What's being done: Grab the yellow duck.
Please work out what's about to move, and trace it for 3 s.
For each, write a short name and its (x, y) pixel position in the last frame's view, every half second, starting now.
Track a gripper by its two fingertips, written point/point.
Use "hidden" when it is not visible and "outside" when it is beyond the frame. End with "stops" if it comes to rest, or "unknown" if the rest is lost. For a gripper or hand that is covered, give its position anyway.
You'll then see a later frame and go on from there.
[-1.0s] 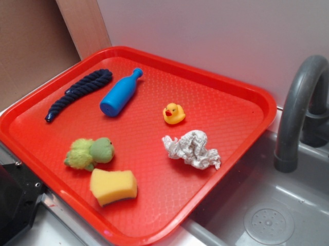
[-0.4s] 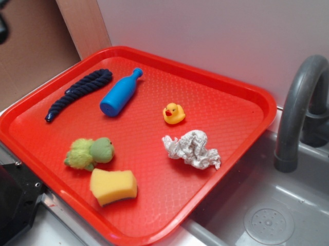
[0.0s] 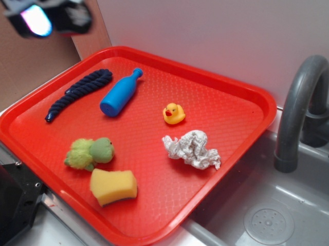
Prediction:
yellow rubber duck: (174, 114) (174, 114) (174, 114) (174, 114) (176, 113) (144, 67) (113, 22)
robot's right gripper: (52, 35)/(83, 30) (112, 63)/(153, 63) (142, 84)/(181, 87) (149, 93)/(186, 98) (171, 116)/(197, 118) (150, 95)/(175, 99) (110, 30)/(134, 37)

